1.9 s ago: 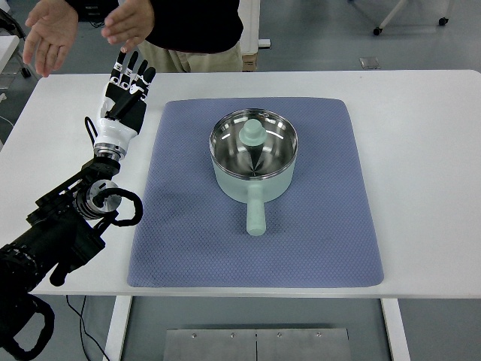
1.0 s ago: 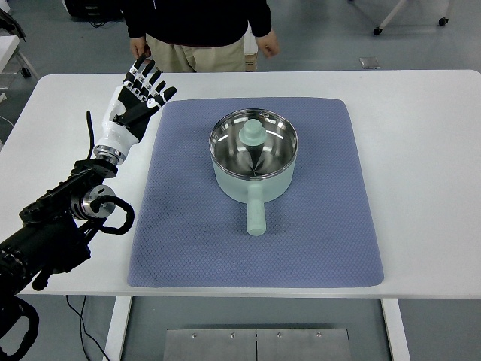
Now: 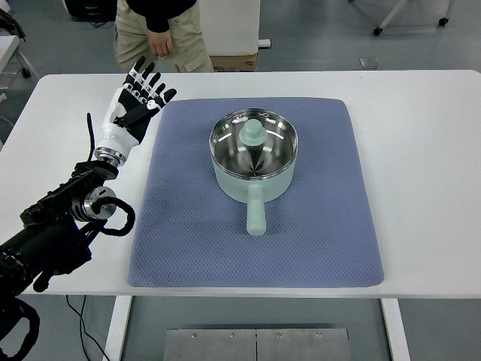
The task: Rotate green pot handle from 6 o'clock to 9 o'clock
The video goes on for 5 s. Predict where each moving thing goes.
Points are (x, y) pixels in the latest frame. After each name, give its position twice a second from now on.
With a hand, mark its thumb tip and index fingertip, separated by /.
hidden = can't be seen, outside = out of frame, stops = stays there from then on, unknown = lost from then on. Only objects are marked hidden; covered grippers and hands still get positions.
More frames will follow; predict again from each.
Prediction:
black and white robot hand: (175, 91)/(164, 84) (176, 92)/(165, 85) (176, 91)/(165, 85) (175, 88)/(164, 82) (170, 80)/(160, 73) (170, 67)/(164, 55) (184, 75)/(181, 48) (208, 99)/(208, 51) (224, 118)/(233, 56) (240, 176)/(270, 99) (227, 222)/(287, 145)
human hand on the left: outside (62, 4)/(62, 10) (31, 12)/(26, 16) (14, 17)/(7, 21) outside outside outside outside outside outside outside
human hand on the right: (153, 53)/(160, 56) (89, 23)/(95, 31) (68, 10)/(72, 15) outside outside outside outside outside outside outside outside

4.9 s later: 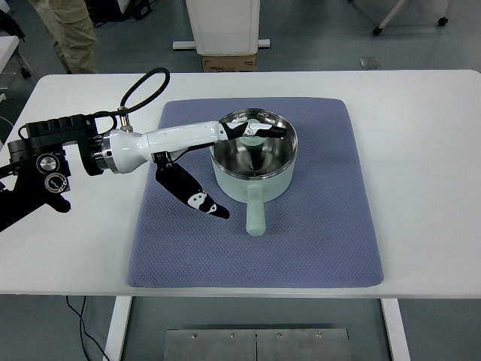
black and white robot hand: (228, 216)/(285, 134) (223, 243)/(294, 187) (221, 263)/(302, 228) (224, 260)/(306, 233) (225, 258)/(307, 238) (221, 255)/(302, 236) (215, 252)/(296, 238) (209, 251)/(290, 244) (206, 248)/(286, 247) (201, 250)/(281, 252) (197, 251)/(277, 256)

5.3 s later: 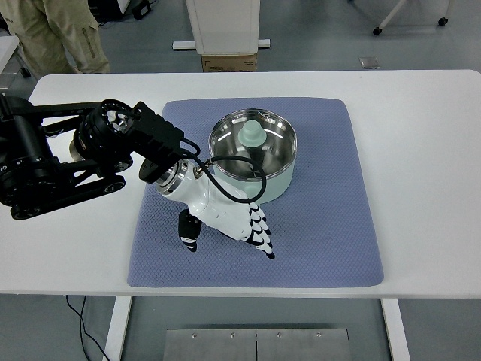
green lidded pot: (253, 161) (250, 160) (248, 159) (244, 158) (240, 156) (237, 153) (234, 151) (233, 149) stops
black and white robot hand: (194, 250)/(273, 258) (178, 241)/(256, 251) (163, 232)/(238, 245) (148, 225)/(222, 241) (135, 219)/(207, 235) (124, 206)/(195, 222) (117, 195)/(187, 208) (111, 186)/(181, 197) (108, 181)/(178, 191) (116, 190)/(187, 203) (126, 200)/(197, 216)

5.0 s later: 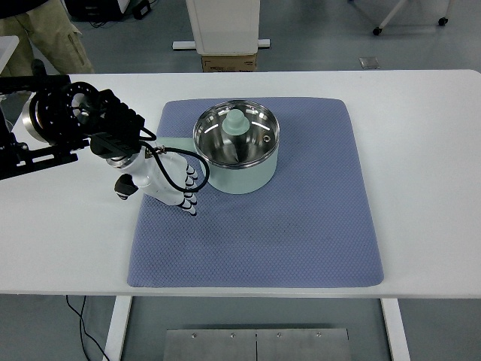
black and white robot hand: (124, 199)/(195, 215) (181, 241)/(260, 245) (253, 206)/(334, 145) (240, 77)/(251, 20) (213, 62)/(211, 23) (199, 62)/(192, 36) (188, 65)/(178, 51) (177, 69)/(163, 66) (175, 76)/(158, 68) (170, 85)/(154, 78) (170, 94)/(154, 86)

